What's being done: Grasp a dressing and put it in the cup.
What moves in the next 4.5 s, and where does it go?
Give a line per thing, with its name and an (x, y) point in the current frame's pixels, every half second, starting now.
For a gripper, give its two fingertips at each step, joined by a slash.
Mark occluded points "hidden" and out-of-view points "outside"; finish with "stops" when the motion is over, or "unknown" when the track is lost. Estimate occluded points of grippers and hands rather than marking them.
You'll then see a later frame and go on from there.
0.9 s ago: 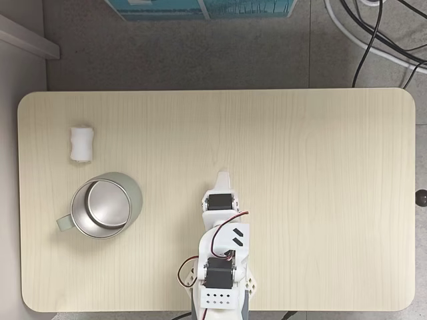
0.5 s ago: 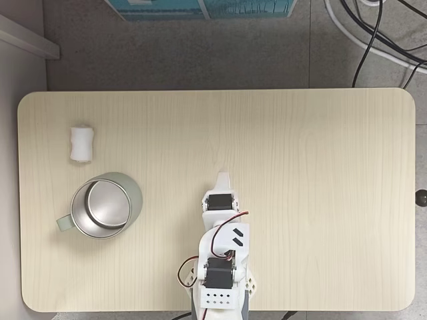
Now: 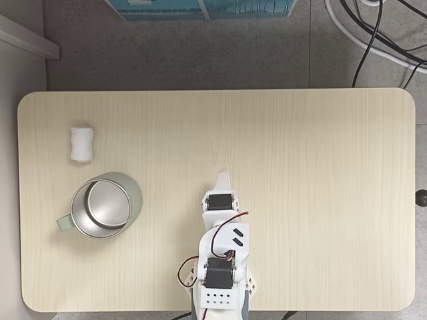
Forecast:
white gauze dressing roll: (81, 145) (81, 145) (81, 145) (81, 145) hidden hidden (79, 147) (93, 181) (105, 206) (108, 210)
white robot gripper: (223, 169)/(223, 173) (223, 175)/(223, 177) (144, 138)/(147, 138) (69, 144)/(81, 141) (76, 150)/(111, 146) (74, 149)/(98, 146) (71, 149)/(90, 146) (83, 184)/(103, 180) (94, 208)/(116, 204) (96, 211)/(122, 207)

